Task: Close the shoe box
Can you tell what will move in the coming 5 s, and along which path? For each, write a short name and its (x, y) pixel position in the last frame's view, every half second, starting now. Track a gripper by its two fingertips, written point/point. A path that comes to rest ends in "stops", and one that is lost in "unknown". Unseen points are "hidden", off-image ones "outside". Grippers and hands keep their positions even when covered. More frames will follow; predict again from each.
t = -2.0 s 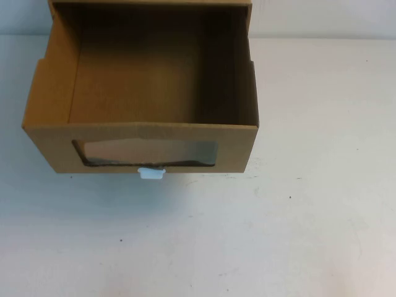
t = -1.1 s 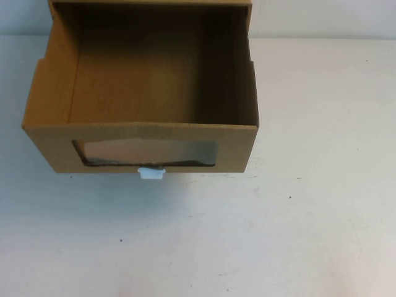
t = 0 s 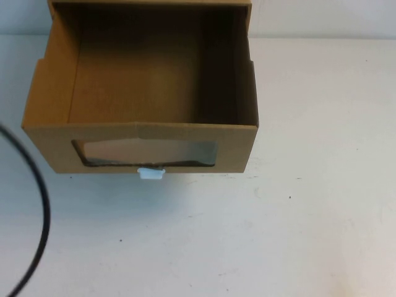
brown cardboard shoe box drawer: (143, 90) (143, 90) (143, 90) (143, 90) (143, 90) (143, 90) (143, 90) (143, 88) (144, 83) (147, 67) (149, 54)
robot's right gripper: outside outside outside outside outside outside (297, 151)/(298, 151) (165, 161)/(165, 161) (130, 128)/(130, 128) (158, 78)/(158, 78) (165, 40)/(165, 40)

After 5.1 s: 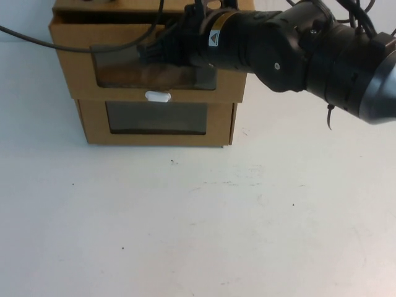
brown cardboard shoe box drawer: (150, 52) (151, 47) (151, 45) (151, 45) (150, 43) (150, 41) stops
robot's right gripper: (166, 36)/(166, 36) (168, 19)/(168, 19) (169, 18)/(169, 18) (176, 22)/(176, 22) (164, 27)/(164, 27) (157, 33)/(157, 33) (173, 20)/(173, 20) (310, 2)/(310, 2) outside outside outside

